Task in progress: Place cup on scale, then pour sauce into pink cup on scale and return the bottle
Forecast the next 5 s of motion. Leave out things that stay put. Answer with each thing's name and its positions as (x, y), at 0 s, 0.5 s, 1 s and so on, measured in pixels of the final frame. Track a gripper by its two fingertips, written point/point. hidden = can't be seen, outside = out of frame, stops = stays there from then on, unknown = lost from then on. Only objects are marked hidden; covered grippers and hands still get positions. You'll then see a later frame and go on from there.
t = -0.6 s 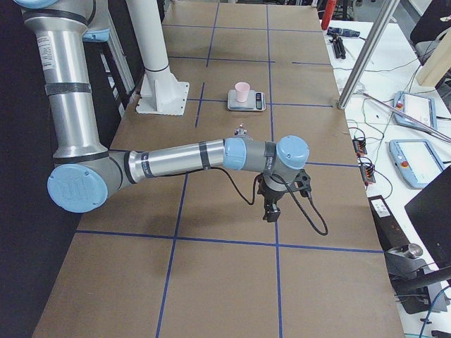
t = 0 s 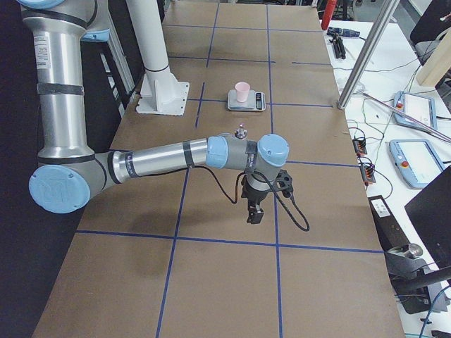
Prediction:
robot's right gripper: (244, 198)/(250, 221) (243, 199)/(249, 221) (242, 198)/(248, 221) (242, 198)/(248, 221) (242, 198)/(248, 221) (242, 198)/(248, 220) (242, 197)/(248, 220) (242, 198)/(248, 220) (243, 205)/(250, 227) (244, 213)/(252, 236) (244, 213)/(252, 235)

